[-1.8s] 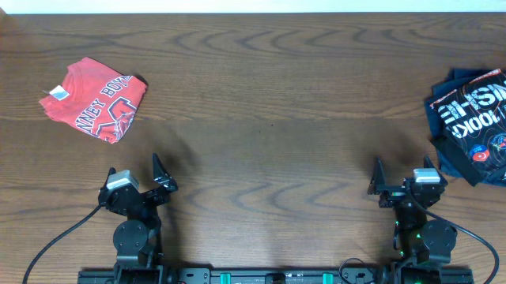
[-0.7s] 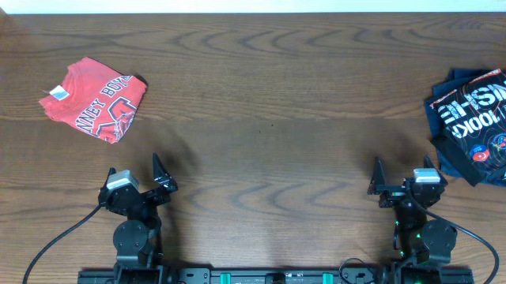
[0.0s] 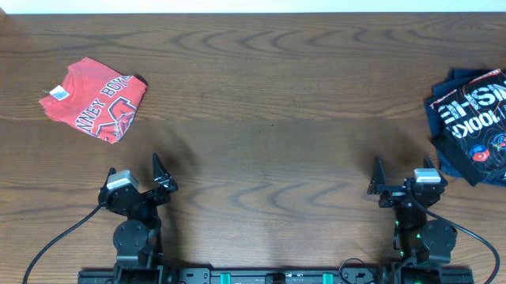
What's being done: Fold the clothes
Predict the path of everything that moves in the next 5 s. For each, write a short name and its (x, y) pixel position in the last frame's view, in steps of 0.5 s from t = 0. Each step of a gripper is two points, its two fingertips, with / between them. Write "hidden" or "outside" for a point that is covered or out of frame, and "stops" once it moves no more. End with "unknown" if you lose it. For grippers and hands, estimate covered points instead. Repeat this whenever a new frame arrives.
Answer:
red printed T-shirt: (96, 99) (96, 99) (96, 99) (96, 99) (96, 99) (97, 99) (97, 99) (96, 95) (185, 80) (207, 123) (202, 136)
robot's left gripper: (116, 169)/(155, 155) (117, 170)/(156, 156) (113, 152)/(155, 139) (70, 109)/(109, 87) (43, 127)/(65, 100) (64, 135)/(80, 114) (78, 120)/(79, 119) (77, 84)/(77, 84) (163, 40)/(164, 40) (142, 76)/(143, 76) (104, 92)/(136, 74)
robot's right gripper: (377, 158)/(422, 157) (381, 153)/(427, 153) (379, 133)/(422, 133) (375, 126)/(416, 126) stops

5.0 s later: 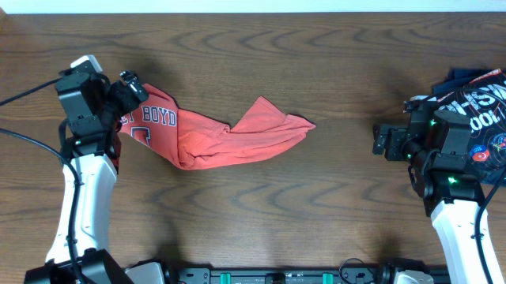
red printed T-shirt: (202, 136) (202, 136) (202, 136) (202, 137) (202, 138) (200, 145) (198, 149) (198, 149) (198, 149) (196, 150) (191, 153)
robot's left gripper: (104, 92)/(136, 74) (155, 101)/(186, 92) (172, 120)/(186, 117) (167, 127)/(182, 124) (165, 133)/(166, 132) (128, 176)/(131, 173) (143, 135)/(165, 124) (209, 134)/(231, 134) (210, 135)/(211, 135) (102, 96)/(103, 96) (62, 136)/(63, 135)
robot's right gripper: (374, 126)/(413, 127) (374, 127)/(413, 127) (374, 127)/(412, 127) (374, 127)/(412, 127) (374, 127)/(412, 127) (374, 127)/(412, 127) (374, 128)/(412, 128) (374, 129)/(412, 129) (373, 131)/(411, 132) (350, 136)/(385, 131) (308, 127)/(338, 116)

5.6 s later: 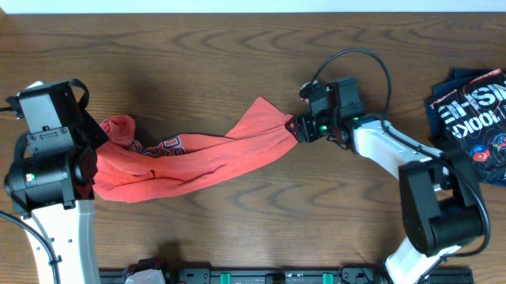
red printed T-shirt: (186, 157) (207, 142) (237, 71) (272, 115) (289, 134) (299, 135) (300, 135) (300, 135) (300, 135) (300, 133) (281, 120)
robot's left gripper: (67, 132)/(68, 131) (53, 90)/(54, 89) (64, 21)/(65, 20) (145, 149)/(146, 148) (174, 168)/(175, 168) (188, 166)/(189, 165) (183, 169)/(208, 156) (177, 171)/(201, 163) (188, 179)/(200, 175) (192, 175)/(193, 175) (135, 88)/(136, 88)
robot's right gripper: (287, 125)/(301, 119) (331, 67)/(331, 67) outside (415, 128)/(415, 128) (414, 136)/(414, 136) (439, 138)/(439, 138) (440, 138)/(440, 138) (440, 138)/(440, 138) (440, 138)/(440, 138) (437, 136)/(437, 136) (446, 88)/(446, 88)

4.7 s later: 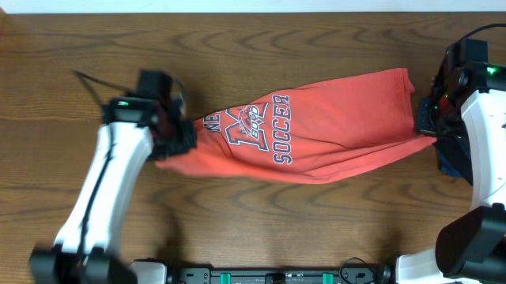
red printed T-shirt: (300, 131) (272, 115) (262, 110) (269, 102) (234, 40) (287, 22) (284, 99) (286, 120) (285, 115) stops
robot's left gripper: (186, 141)/(187, 140) (102, 73)/(103, 73) (38, 62)/(40, 62) (108, 0)/outside outside (145, 52)/(146, 52) (177, 164)/(178, 164) (176, 192)/(177, 192) (168, 138)/(169, 138) (174, 130)/(174, 130) (169, 124)/(178, 121)
robot's right gripper: (427, 131)/(427, 131) (477, 63)/(477, 63) outside (471, 5)/(471, 5) outside (455, 40)/(455, 40) (428, 139)/(428, 139) (423, 179)/(423, 179) (430, 141)/(430, 141) (429, 122)/(429, 122) (427, 115)/(433, 118)

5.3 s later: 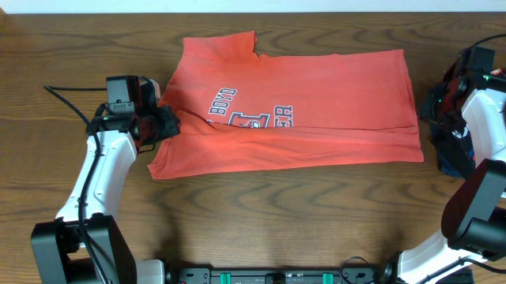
robot's left gripper: (167, 125)/(180, 121) (167, 129)/(180, 125) (168, 130)/(180, 125) (168, 130)/(180, 125) (168, 130)/(180, 125) (168, 130)/(180, 125) (168, 131)/(180, 126) (165, 122)/(180, 117) (174, 122)/(189, 117) (189, 115)/(192, 114) (212, 100)/(213, 100)
robot's right gripper: (424, 116)/(435, 120) (410, 153)/(415, 155) (406, 155)/(415, 159) (412, 134)/(423, 139) (407, 137)/(417, 142) (410, 133)/(410, 133) (413, 104)/(419, 107) (406, 137)/(409, 138) (405, 146)/(407, 147) stops

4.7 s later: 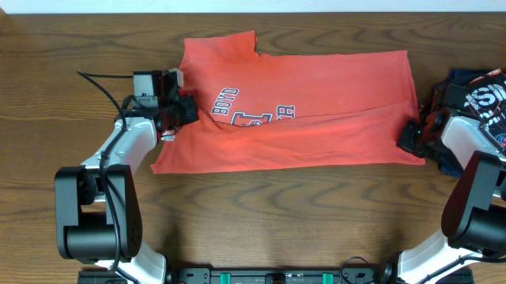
red printed T-shirt: (287, 110) (287, 110) (287, 110) (287, 110) (288, 111) (290, 115) (283, 145) stops
robot's left gripper: (199, 105)/(199, 104) (207, 110)/(207, 110) (172, 132)/(175, 131) (162, 140)/(173, 136) (160, 159)/(174, 154) (163, 173)/(163, 173) (149, 209)/(150, 208) (146, 194)/(147, 194) (132, 135)/(147, 125) (159, 73)/(178, 66) (175, 73)/(192, 66)
robot's right gripper: (405, 148)/(407, 148) (405, 148)/(407, 148) (407, 152)/(407, 152) (407, 153)/(408, 153) (407, 153)/(408, 154) (410, 161)/(410, 161) (411, 187)/(411, 187) (413, 177)/(415, 178) (425, 115)/(445, 124) (420, 122)/(440, 130) (420, 123)/(439, 131)

